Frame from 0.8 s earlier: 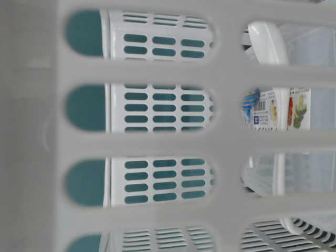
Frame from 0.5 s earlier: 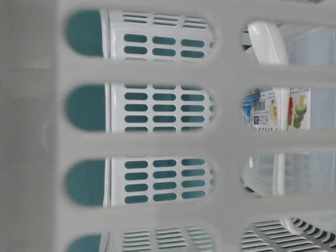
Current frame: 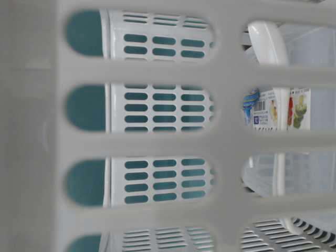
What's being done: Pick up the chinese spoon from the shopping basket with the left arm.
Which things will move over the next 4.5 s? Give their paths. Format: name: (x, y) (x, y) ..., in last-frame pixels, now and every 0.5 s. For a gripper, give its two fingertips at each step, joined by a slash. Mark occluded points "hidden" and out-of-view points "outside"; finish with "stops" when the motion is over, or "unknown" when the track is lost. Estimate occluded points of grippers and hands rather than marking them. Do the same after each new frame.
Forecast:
white chinese spoon: (277, 105) (277, 105) (277, 105) (280, 105) (215, 105) (99, 104) hidden hidden hidden hidden
black robot gripper: outside outside (235, 117)/(223, 108) (294, 110)/(289, 98) (234, 110)/(230, 101) (118, 108)/(114, 99) outside outside outside outside

